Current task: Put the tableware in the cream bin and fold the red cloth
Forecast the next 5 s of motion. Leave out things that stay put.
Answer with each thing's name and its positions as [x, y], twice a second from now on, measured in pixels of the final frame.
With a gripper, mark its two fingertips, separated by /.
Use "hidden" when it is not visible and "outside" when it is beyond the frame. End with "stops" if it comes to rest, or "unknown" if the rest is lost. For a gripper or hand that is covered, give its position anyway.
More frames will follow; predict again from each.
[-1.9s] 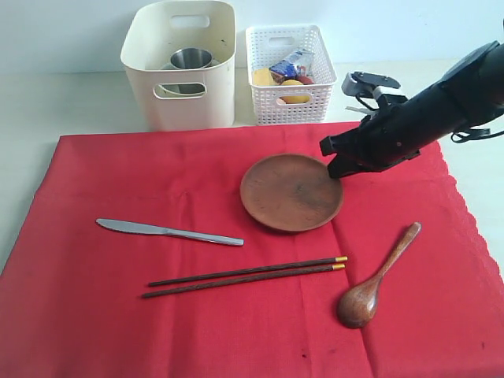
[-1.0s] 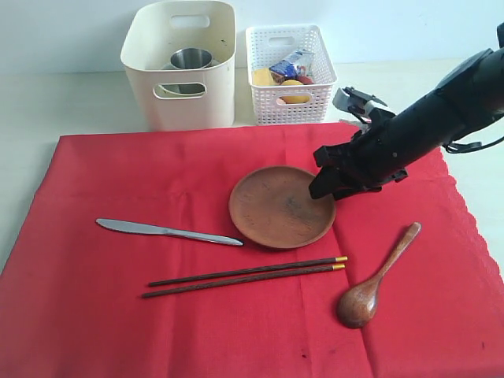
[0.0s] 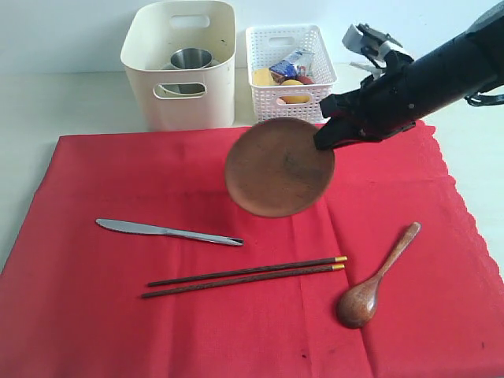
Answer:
brown wooden plate: [280, 167] [232, 39] [182, 19] [189, 55] [181, 75] stops
robot's right gripper: [315, 146]/[320, 146] [279, 26]/[283, 29] [224, 6]/[228, 9] [215, 4]/[235, 15] outside outside [225, 21]/[225, 21] [313, 35]/[313, 35] [337, 101]/[337, 101] [319, 202]/[320, 202] [376, 258]/[385, 228]

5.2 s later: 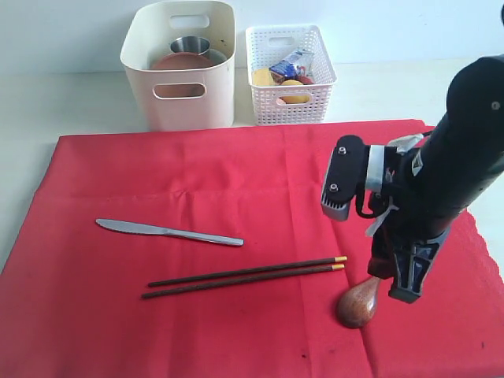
wooden spoon: [375, 280] [373, 278] [369, 272] [366, 266] [365, 263] [363, 262] [363, 258] [345, 196] [312, 98] [269, 25] [214, 17]
dark gold-tipped chopstick: [248, 271] [248, 271] [248, 271] [248, 271] [248, 271] [247, 268] [243, 253] [241, 245] stops
dark gold-tipped chopstick: [243, 280] [243, 280] [243, 280] [243, 280] [243, 280] [242, 279] [238, 262] [235, 251] stops
robot's right gripper: [375, 274]/[380, 236] [383, 291]/[384, 252] [377, 281]/[377, 245] [376, 264]/[376, 263] [377, 282]/[378, 251] [366, 268]/[368, 234] [365, 272]/[365, 252] [363, 235]/[363, 227] [315, 130]/[319, 124] [264, 24]/[269, 19] outside

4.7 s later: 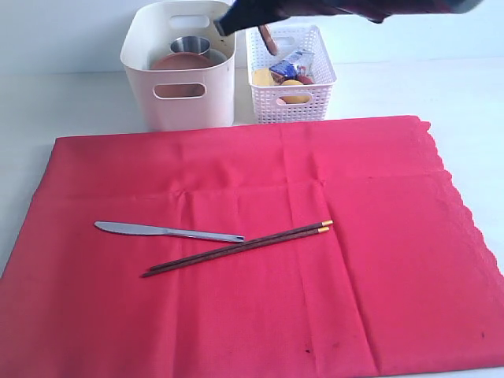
wooden spoon: [248, 9] [191, 23] [167, 74] stops
robot's right gripper: outside [177, 2]/outside [163, 29]/[200, 13] outside outside outside [263, 10]/[264, 9] [319, 78]/[319, 77] [319, 103]/[320, 102] [312, 155]/[313, 155] [222, 191]/[223, 190]

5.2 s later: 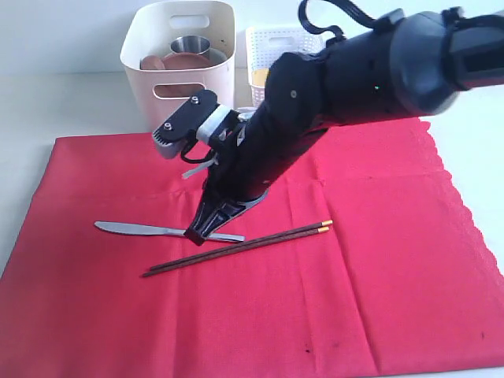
steel table knife: [169, 232] [169, 232] [169, 232] [168, 234] [158, 206] [146, 126] [152, 53] [155, 18] [177, 14] [187, 19] [187, 25]
dark gold-tipped chopstick: [241, 245] [241, 245] [241, 245] [245, 262] [250, 284] [247, 279] stops
dark gold-tipped chopstick: [235, 251] [235, 251] [235, 251] [241, 270] [248, 300] stops
robot's right gripper: [210, 209]/[210, 209] [167, 227]/[178, 212] [167, 249]/[182, 225] [172, 239]/[176, 232] [175, 230]/[178, 223] [144, 138]/[148, 130] [164, 31]/[171, 26] outside outside [179, 8]/[186, 7] [182, 22]/[189, 22]

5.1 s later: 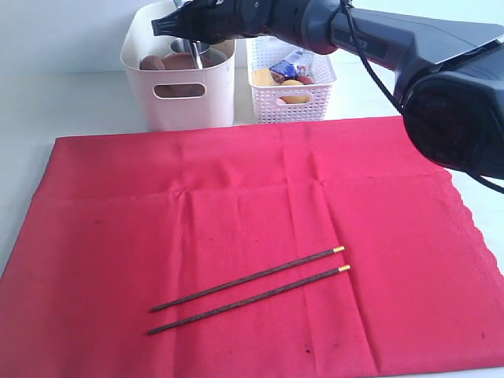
steel table knife: [187, 27] [165, 76] stops
dark gold-tipped chopstick: [247, 279] [247, 279] [247, 279] [247, 279] [247, 279] [247, 279] [247, 279] [250, 277] [254, 274] [256, 273] [258, 276]
dark gold-tipped chopstick: [249, 300] [249, 300] [249, 300] [249, 300] [249, 300] [249, 300] [249, 300] [251, 294] [254, 284] [256, 279] [257, 281]
robot's right gripper: [182, 22]/[189, 22] [165, 26]/[202, 21] outside [238, 118]/[239, 117] [280, 149]/[282, 148] [248, 240]/[251, 233] [252, 299]/[260, 248] [251, 311]/[255, 256] [255, 291]/[255, 278] [257, 290]/[257, 279] [258, 288]/[258, 278]

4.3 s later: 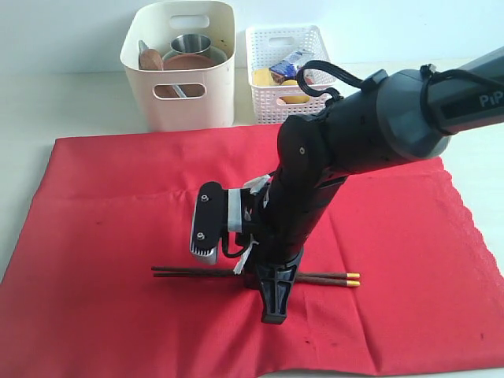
dark gold-tipped chopstick: [256, 272] [257, 275] [259, 278] [260, 277] [258, 264] [256, 248] [229, 163] [227, 51] [202, 5] [186, 31] [192, 59]
dark gold-tipped chopstick: [256, 278] [257, 280] [258, 282] [258, 282] [257, 268] [254, 251] [226, 165] [222, 52] [198, 5] [178, 31] [165, 62]
robot's right gripper: [256, 291]/[256, 280] [259, 289]/[259, 279] [255, 294]/[257, 262] [254, 296]/[257, 258] [257, 285]/[258, 274] [250, 262]/[251, 250] [222, 191]/[227, 180] [207, 45]/[216, 36] outside outside outside

